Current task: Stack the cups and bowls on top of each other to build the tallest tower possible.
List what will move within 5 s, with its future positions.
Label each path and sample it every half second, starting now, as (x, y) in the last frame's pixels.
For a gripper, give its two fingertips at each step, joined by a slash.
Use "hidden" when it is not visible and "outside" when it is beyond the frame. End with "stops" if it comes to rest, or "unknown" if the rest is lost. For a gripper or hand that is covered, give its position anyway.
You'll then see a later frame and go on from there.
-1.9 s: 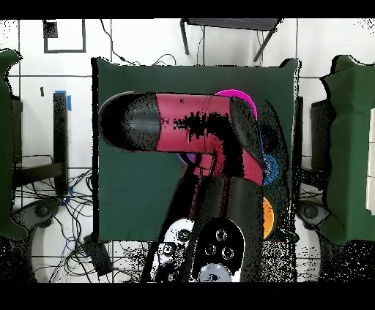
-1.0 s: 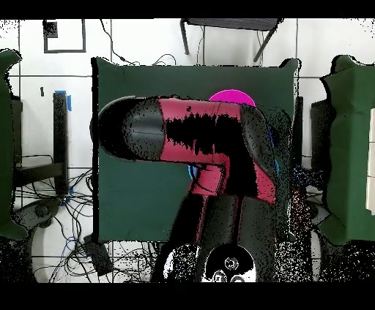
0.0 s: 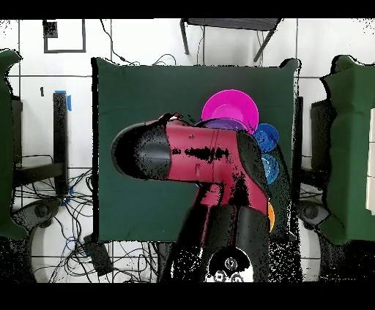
purple bowl: (222, 151) (225, 156) (224, 160) (224, 166) (219, 167) (216, 168) (213, 169) (214, 169) hidden hidden (217, 169)
gripper: (197, 127)/(197, 127) (202, 132)/(202, 132) (202, 137)/(202, 137) (204, 145)/(204, 145) (207, 147)/(207, 147) (201, 151)/(201, 151) (199, 153)/(199, 153) (203, 160)/(203, 160) (205, 163)/(205, 163) (204, 163)/(204, 163) (199, 163)/(199, 163)

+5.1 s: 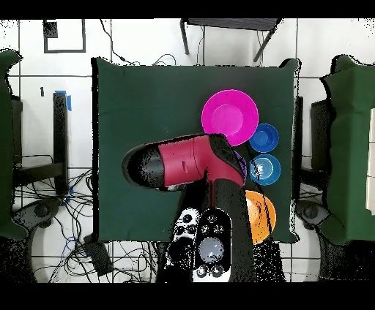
purple bowl: (217, 169) (221, 169) (220, 168) (219, 168) (216, 167) (215, 167) hidden hidden (207, 177) stops
gripper: (199, 163)/(199, 163) (203, 162)/(203, 162) (203, 159)/(203, 159) (202, 159)/(202, 159) (201, 158)/(203, 159) (196, 155)/(208, 159) (196, 155)/(208, 159) (198, 153)/(210, 158) (198, 149)/(211, 154) (196, 145)/(209, 149) (195, 142)/(209, 146)

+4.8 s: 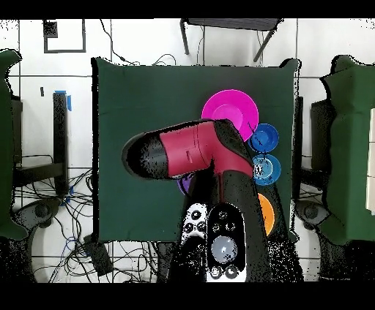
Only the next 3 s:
gripper: (195, 144)/(208, 148) (196, 140)/(209, 145) (194, 139)/(207, 144) (183, 137)/(196, 142) (167, 136)/(180, 140) (152, 130)/(166, 134) (142, 130)/(155, 133)

